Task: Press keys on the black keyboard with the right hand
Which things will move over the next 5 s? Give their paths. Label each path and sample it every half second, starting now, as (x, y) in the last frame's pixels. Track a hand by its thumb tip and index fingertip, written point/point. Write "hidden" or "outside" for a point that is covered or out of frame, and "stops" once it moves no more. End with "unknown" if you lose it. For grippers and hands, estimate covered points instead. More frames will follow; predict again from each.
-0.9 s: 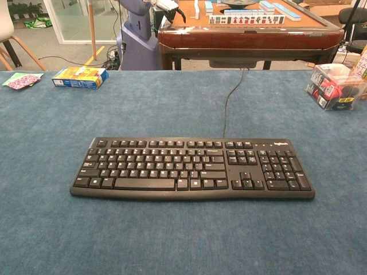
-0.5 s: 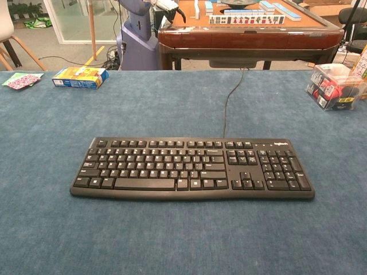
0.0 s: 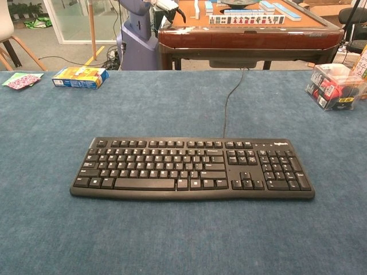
right robot hand: outside outside (354, 109)/(329, 122) (303, 117)/(283, 132) (248, 132)/(234, 148) (219, 153)/(210, 168) (208, 163)/(201, 178) (203, 169)/(197, 183) (209, 162)/(201, 178) (265, 122)/(249, 142) (366, 100)/(343, 113)

